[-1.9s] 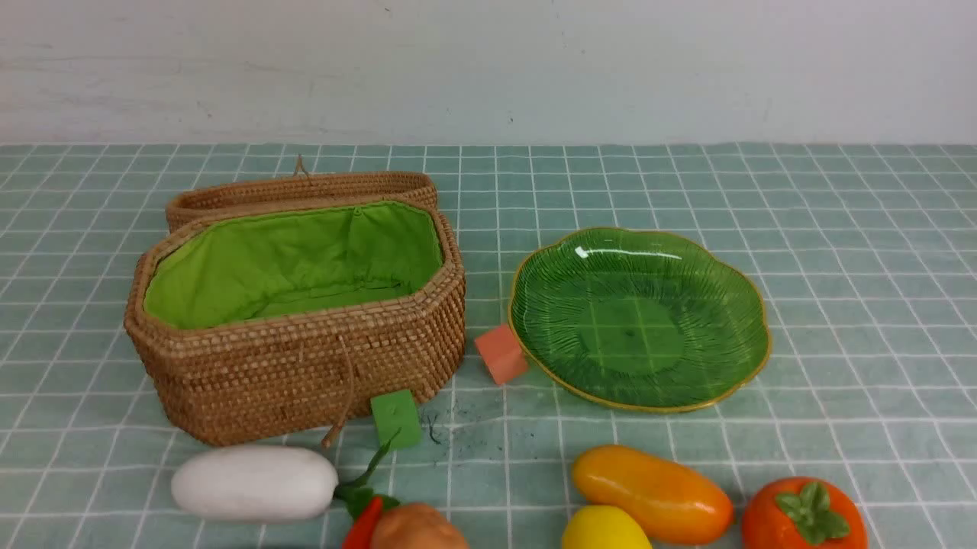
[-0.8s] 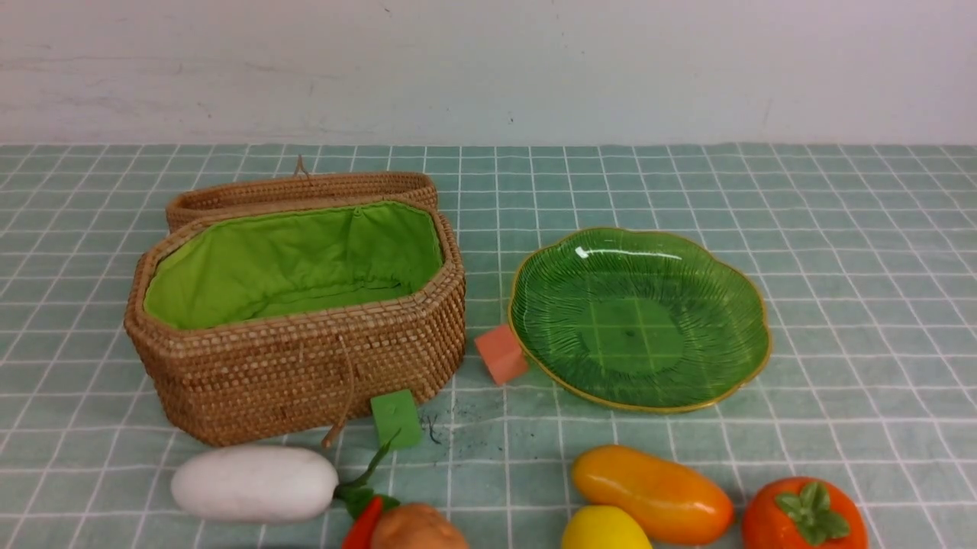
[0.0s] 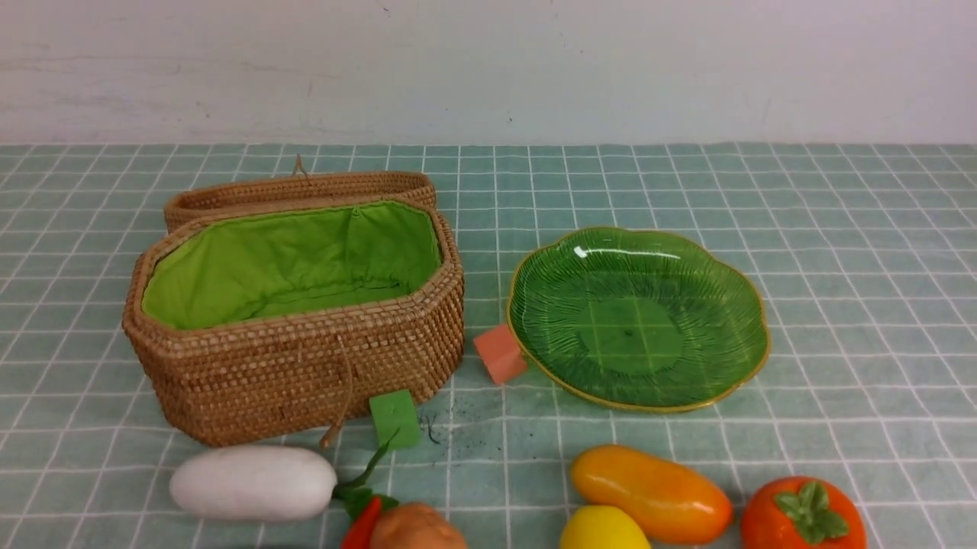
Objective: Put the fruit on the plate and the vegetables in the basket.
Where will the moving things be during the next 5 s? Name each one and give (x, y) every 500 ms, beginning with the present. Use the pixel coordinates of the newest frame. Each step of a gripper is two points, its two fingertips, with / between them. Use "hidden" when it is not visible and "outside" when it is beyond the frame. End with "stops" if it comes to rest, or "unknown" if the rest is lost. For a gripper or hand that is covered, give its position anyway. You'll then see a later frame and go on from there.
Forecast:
white radish: (256, 483) (256, 483) (256, 483) (256, 483) (256, 483) (256, 483) (256, 483) (257, 484) (260, 491) (264, 496) (256, 300)
robot's left gripper: outside outside (127, 475)/(162, 493) (206, 521)/outside outside (195, 214)/(227, 258) (297, 229)/(322, 265) (211, 311)/(228, 393) (234, 439)/(241, 525) (259, 466)/(265, 538) (232, 275)/(255, 347)

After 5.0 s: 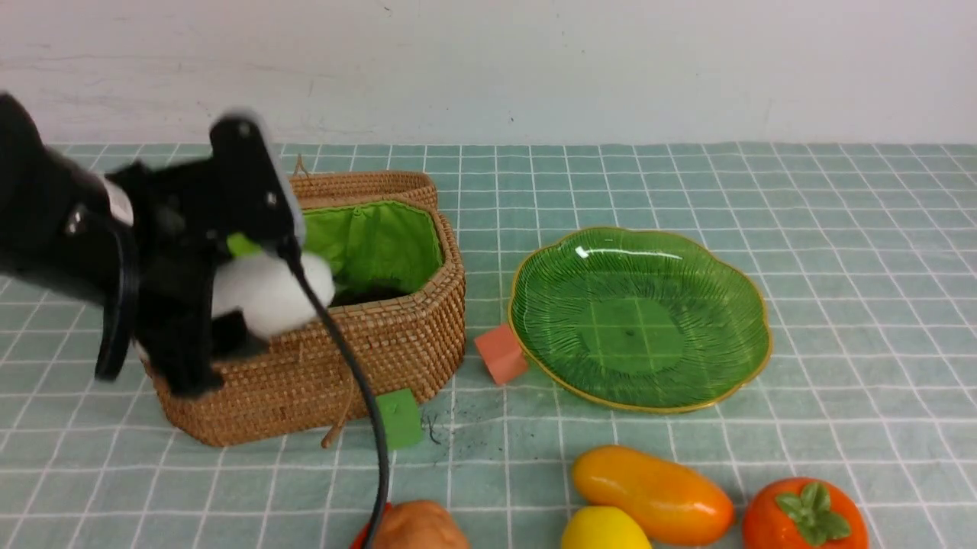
white radish: (256, 300) (267, 244) (295, 309) (302, 329) (302, 329) (302, 329) (302, 329) (302, 329) hidden hidden hidden
red-orange carrot: (365, 537) (365, 537) (365, 537) (365, 538) (366, 543) (314, 470) (270, 197) (320, 252) (340, 274) stops
brown potato: (423, 537) (423, 537) (423, 537) (424, 536) (429, 535) (424, 537) (424, 537) (424, 537) (424, 537) (441, 540) (395, 482)
robot's left gripper: (232, 275)/(255, 347) (257, 215)/(291, 270) (183, 289)/(239, 344) outside outside outside (248, 189)/(276, 225) (251, 222)/(312, 280) (312, 538)/(400, 536) outside outside/(444, 547)

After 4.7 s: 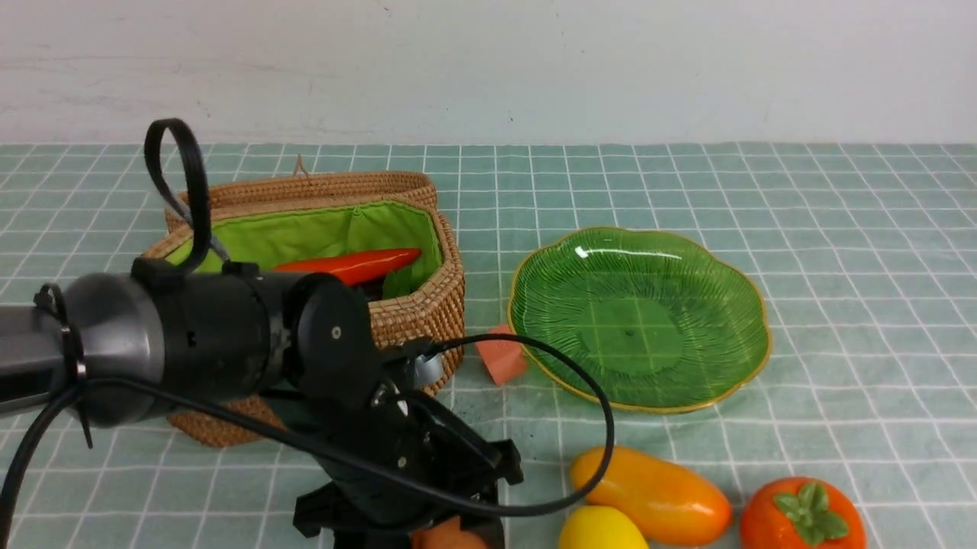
brown potato: (449, 541) (359, 442) (269, 343) (219, 293) (208, 302) stops
robot's left gripper: outside (339, 436)/(424, 427) (159, 247)/(234, 227) (148, 276)/(240, 254) outside outside outside outside outside stops

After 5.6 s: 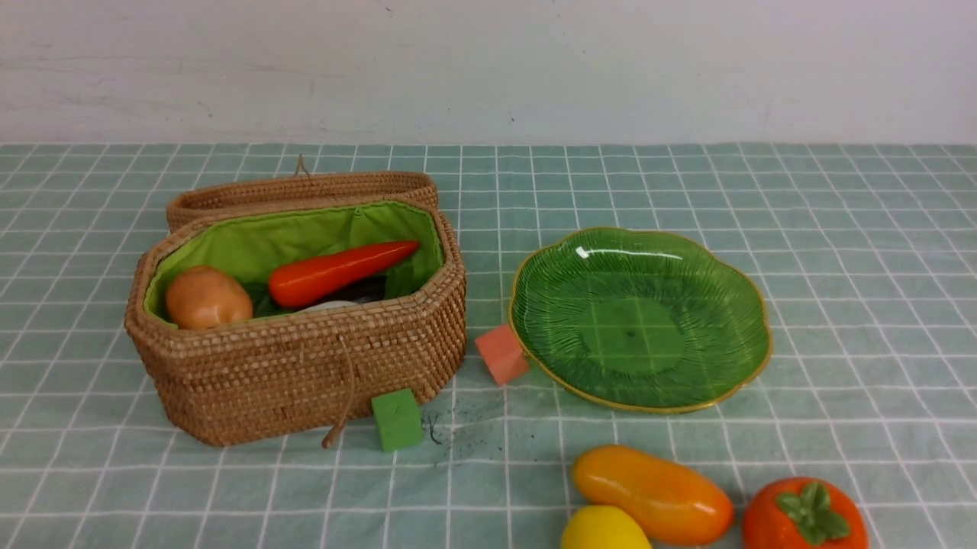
orange persimmon: (804, 522) (804, 522) (793, 517) (793, 505) (738, 383) (685, 269) (699, 291) hidden hidden (699, 291) (699, 291)
orange mango: (652, 494) (652, 494) (643, 487) (633, 481) (632, 480) (632, 480) (632, 480) (633, 480) (629, 428) (593, 241) (594, 288)
robot's right gripper: outside outside (828, 508)/(910, 532) (767, 503)/(820, 528) (752, 208)/(800, 218) (664, 258)/(715, 267) (646, 302)/(685, 289) (598, 472)/(631, 415) (602, 493)/(630, 444) (571, 236)/(619, 219) (577, 283)/(639, 271)

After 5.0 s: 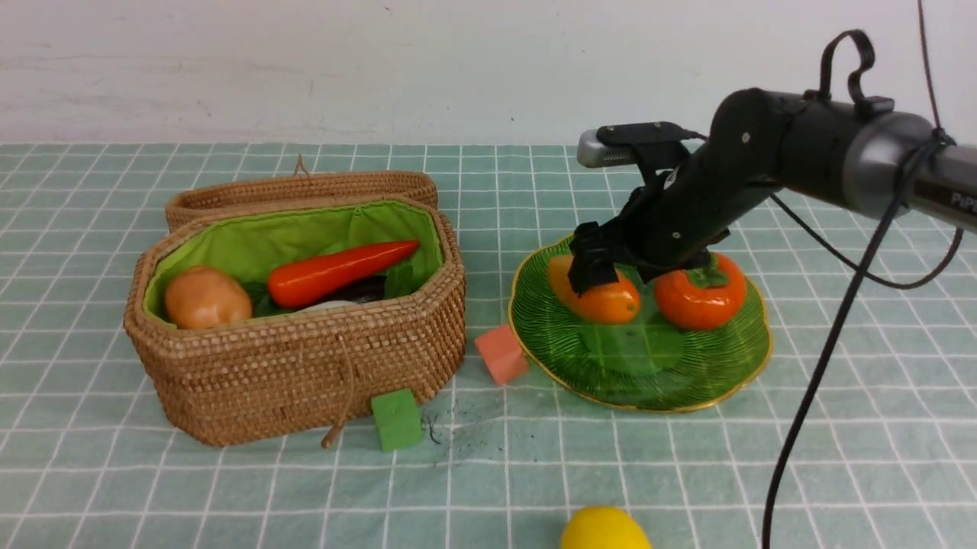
orange mango: (594, 288) (586, 301) (580, 303) (575, 303) (574, 303) (574, 303) (572, 303) (574, 303) (574, 303) (574, 303) (564, 303)
yellow lemon: (605, 540) (605, 540) (617, 533) (689, 538) (753, 547) hidden hidden hidden (721, 436) (664, 350) (631, 342)
robot's right gripper: (577, 283)/(639, 271) (574, 505)/(643, 470) outside/(643, 534) (651, 332)/(651, 332) (707, 394)/(763, 386) outside outside outside (674, 435)/(747, 438) (627, 342)/(688, 339) (662, 376)/(720, 371)

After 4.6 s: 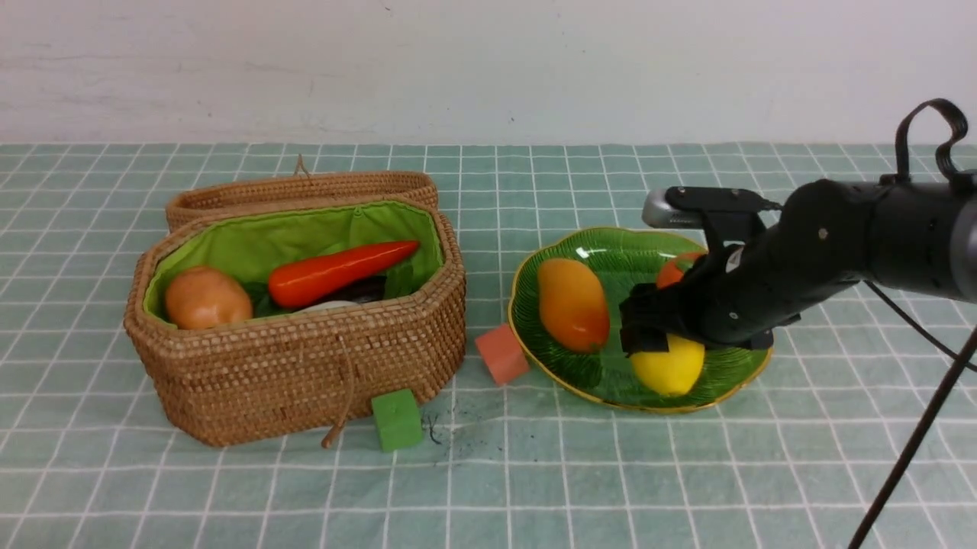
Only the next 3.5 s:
yellow lemon: (666, 352) (623, 340) (630, 344) (638, 348) (646, 352) stops
robot's right gripper: (626, 342)/(692, 339) (695, 398)/(740, 393) (838, 525)/(838, 525) (898, 379)/(899, 379) outside outside stops

